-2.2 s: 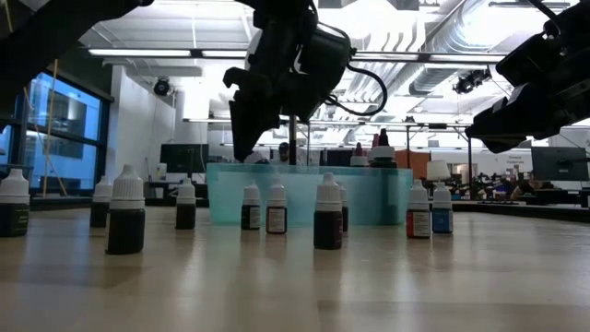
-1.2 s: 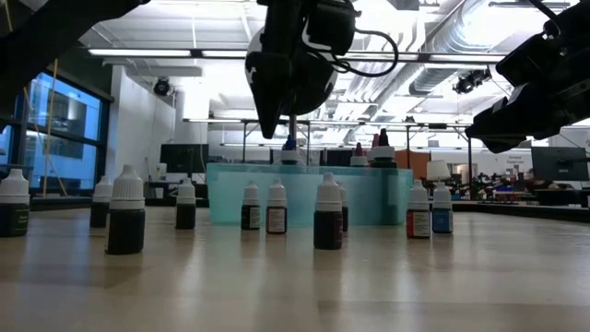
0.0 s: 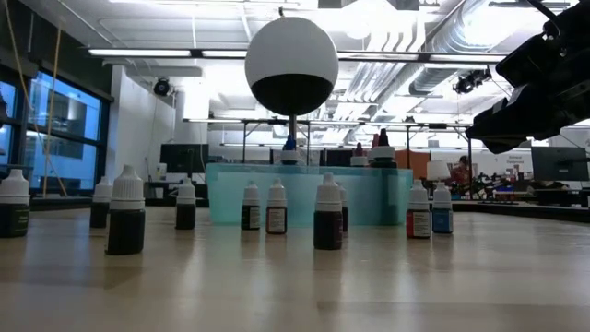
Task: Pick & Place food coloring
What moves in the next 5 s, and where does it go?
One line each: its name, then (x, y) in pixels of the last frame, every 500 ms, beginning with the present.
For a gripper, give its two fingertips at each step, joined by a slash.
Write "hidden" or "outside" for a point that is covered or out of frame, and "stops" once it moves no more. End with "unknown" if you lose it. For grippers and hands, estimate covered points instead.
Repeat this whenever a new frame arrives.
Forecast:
robot's left gripper: outside (151, 45)/(153, 40) (20, 122)/(13, 114) (0, 115)/outside (37, 145)/outside (32, 185)/outside (45, 195)/outside (41, 194)/outside (37, 195)/outside (39, 194)/outside (28, 195)/(1, 194)

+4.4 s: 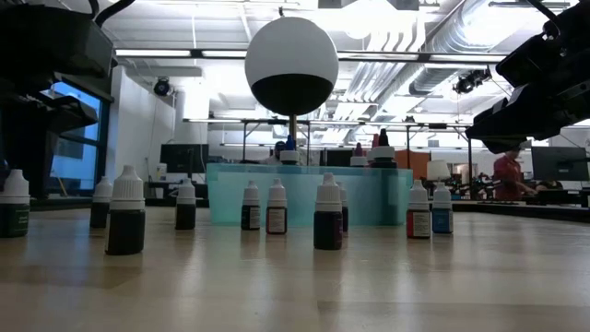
small green-label food coloring bottle: (13, 204) (12, 204) (12, 205) (32, 179) (102, 104) (185, 19) (233, 40) (244, 104) (248, 150) (262, 172) hidden
robot's left gripper: (39, 194)/outside (33, 194)/outside (15, 194)/(3, 193) (37, 172)/(28, 170) (111, 88)/(106, 83) outside (233, 34)/(234, 29) (245, 97)/(245, 94) (250, 147)/(250, 146) (263, 163)/(263, 163) (258, 187)/(258, 187)

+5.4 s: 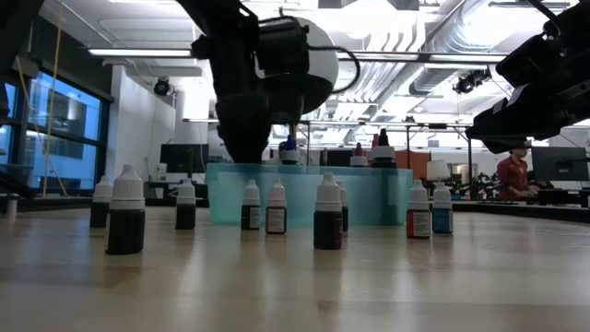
robot's left gripper: (257, 192)/(257, 191) (252, 197)/(252, 196) (252, 199)/(252, 197) (258, 174)/(258, 172) (249, 136)/(248, 130) (219, 100)/(217, 92) (178, 86)/(182, 77) (136, 81)/(147, 74) (118, 104)/(135, 97) (103, 168)/(127, 162) (92, 193)/(117, 187)

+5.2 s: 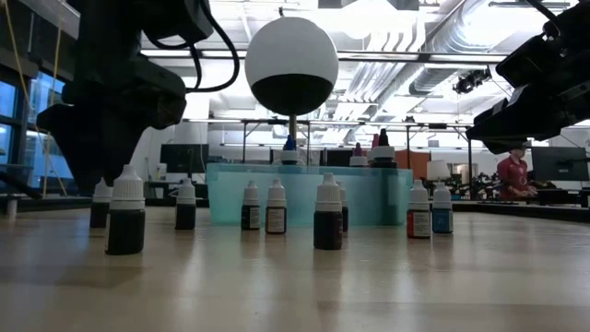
small dark white-capped food coloring bottle: (101, 203) (101, 203) (101, 203) (101, 203) (107, 196) (170, 157) (224, 138) (234, 163) hidden hidden hidden
robot's left gripper: (91, 193)/(115, 187) (92, 204)/(113, 201) (103, 211)/(117, 210) (104, 211)/(111, 210) (101, 207)/(106, 206) (192, 143)/(195, 141) (233, 134)/(232, 133) (241, 164)/(239, 164) (242, 195)/(240, 196) stops

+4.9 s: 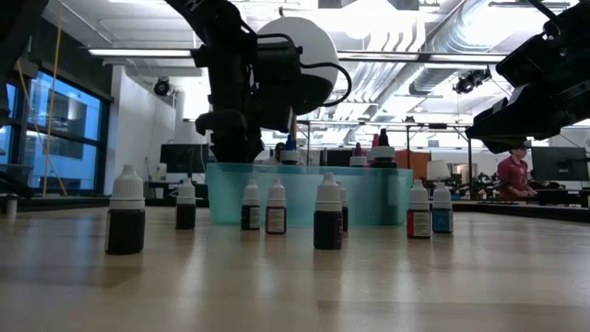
robot's left gripper: (246, 195)/(244, 195) (246, 195)/(243, 195) (245, 194)/(242, 195) (246, 184)/(243, 184) (246, 150)/(244, 149) (208, 73)/(211, 63) (165, 56)/(161, 42) (161, 61)/(149, 39) (140, 155)/(124, 143) (142, 174)/(125, 166) (150, 171)/(132, 163)

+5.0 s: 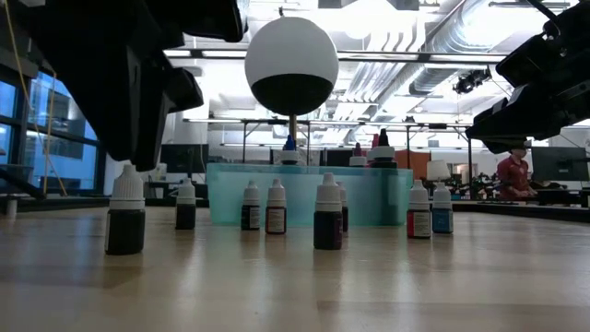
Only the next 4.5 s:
small dark white-capped food coloring bottle: (125, 211) (125, 211) (125, 211) (125, 211) (127, 211) (151, 182) (217, 118) (257, 104) (251, 136) (238, 164)
robot's left gripper: (150, 171)/(132, 163) (165, 179)/(135, 167) (163, 214)/(130, 214) (149, 222)/(116, 221) (143, 221)/(125, 221) (143, 209)/(133, 208) (247, 99)/(247, 95) (251, 108)/(253, 105) (250, 141)/(253, 139) (237, 168)/(238, 167)

